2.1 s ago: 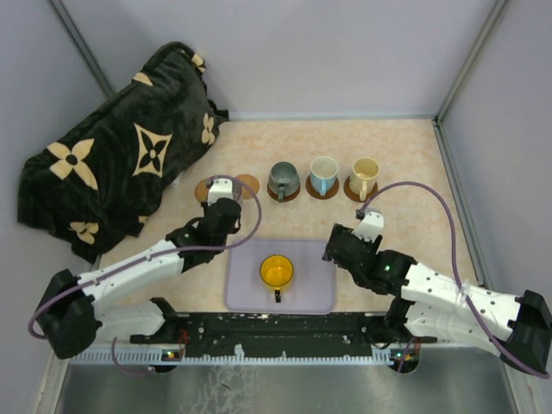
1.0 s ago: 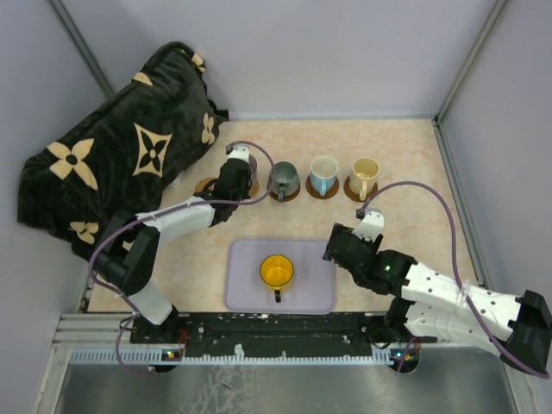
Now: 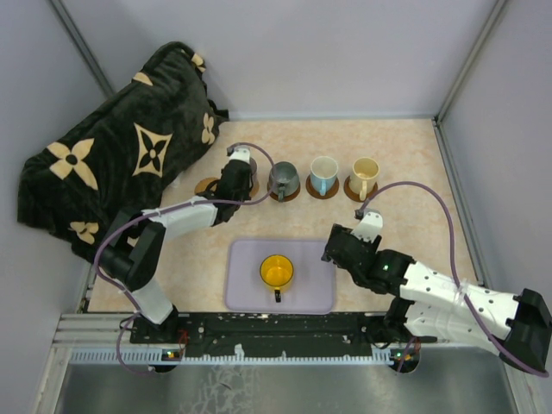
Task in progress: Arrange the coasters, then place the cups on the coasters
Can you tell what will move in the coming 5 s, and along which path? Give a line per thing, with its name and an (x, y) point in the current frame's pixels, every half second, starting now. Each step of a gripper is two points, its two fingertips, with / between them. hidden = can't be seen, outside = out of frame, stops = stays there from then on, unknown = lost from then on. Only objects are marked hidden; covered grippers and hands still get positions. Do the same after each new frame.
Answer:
robot's left gripper: (238, 185)/(242, 185) (237, 188)/(241, 189) (238, 189)/(242, 189) (239, 190)/(243, 190) (239, 192)/(244, 192) (239, 194)/(243, 194) (230, 197)/(248, 197) (224, 192)/(246, 191) (224, 207)/(249, 208) (237, 250)/(263, 258) (251, 272)/(278, 285)

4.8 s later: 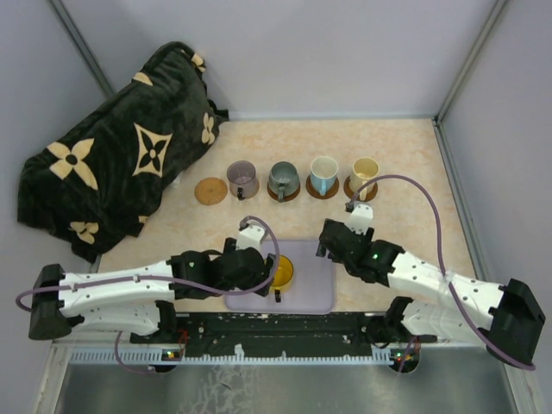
amber cup with black handle: (277, 273) (277, 273) (277, 273) (274, 273) (272, 273) (272, 273) (272, 273) (271, 273) (268, 271) (249, 244) (218, 203)
robot's left gripper: (246, 268)/(273, 279) (256, 280)/(283, 294) (256, 283)/(284, 296) (251, 284)/(275, 292) (247, 285)/(266, 291) (251, 287)/(269, 294) (251, 291)/(267, 298) (257, 289)/(267, 294) (260, 291)/(264, 292) (252, 266)/(256, 267) (214, 228)/(219, 228)

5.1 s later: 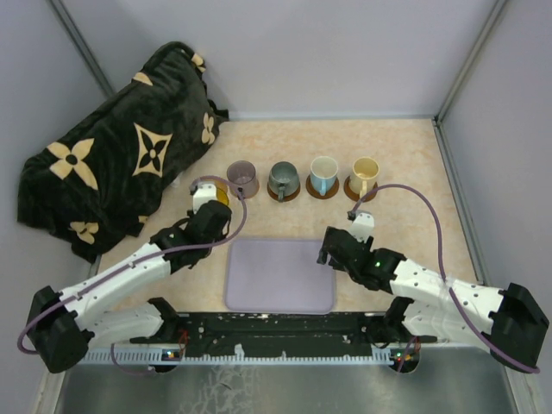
amber cup with black handle: (214, 198) (202, 189) (207, 182) stops
robot's left gripper: (212, 225)/(216, 225) (203, 212)/(207, 212) (208, 199)/(212, 198) (205, 197)/(209, 196) (205, 197)/(209, 197) (205, 199)/(208, 198) (204, 199)/(208, 199) (204, 200)/(208, 199) (205, 199)/(208, 199) (198, 196)/(214, 194) (195, 198)/(212, 196)

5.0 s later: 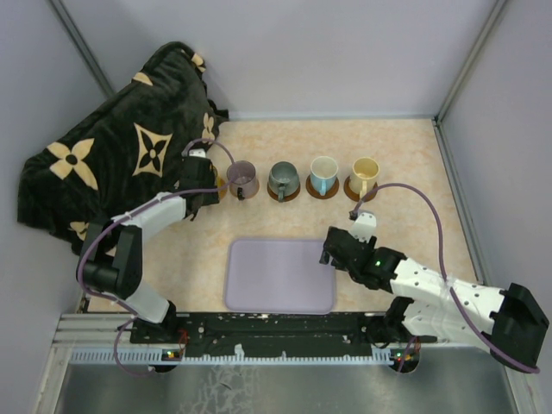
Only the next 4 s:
robot's left gripper: (195, 198)/(212, 196) (190, 201)/(208, 198) (187, 203)/(205, 200) (185, 194)/(207, 190) (164, 189)/(191, 182) (136, 198)/(169, 187) (111, 217)/(146, 202) (107, 221)/(142, 206) unknown
robot's right gripper: (325, 250)/(350, 256) (325, 250)/(349, 256) (324, 251)/(349, 256) (328, 248)/(353, 254) (370, 217)/(394, 231) (396, 217)/(420, 236) (403, 223)/(427, 243) (409, 225)/(433, 248) unknown

